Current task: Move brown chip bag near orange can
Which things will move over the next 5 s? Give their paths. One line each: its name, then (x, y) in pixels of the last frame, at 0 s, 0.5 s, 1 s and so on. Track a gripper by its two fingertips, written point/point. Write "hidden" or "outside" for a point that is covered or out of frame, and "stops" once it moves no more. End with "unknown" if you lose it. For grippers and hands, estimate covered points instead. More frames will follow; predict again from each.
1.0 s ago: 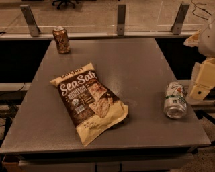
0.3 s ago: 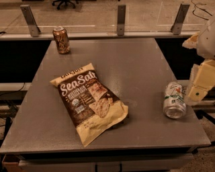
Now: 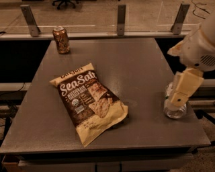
brown chip bag: (89, 103) (89, 103) (89, 103) (89, 104) (89, 101) (87, 97) (87, 94) (90, 88) (98, 71) (101, 60) (105, 54)
robot gripper: (171, 108)/(168, 52) (138, 118)/(135, 65) (112, 123)/(111, 73) (100, 123)/(101, 79) (96, 117)/(97, 85) (94, 109)/(95, 91) (93, 105)/(95, 92) (96, 96)/(98, 85) (104, 72)/(106, 66) (107, 60)/(109, 54) (110, 53)/(111, 48)

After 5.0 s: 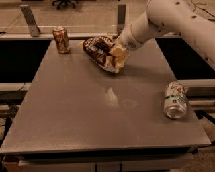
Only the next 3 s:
brown chip bag: (105, 54) (101, 50) (96, 47) (92, 46) (91, 46) (90, 48) (90, 51)
robot gripper: (110, 53)/(111, 48) (105, 49)/(107, 44) (98, 48)/(100, 43) (95, 47)/(97, 42) (93, 46)/(95, 41) (92, 52)/(98, 38) (96, 56)/(105, 36)

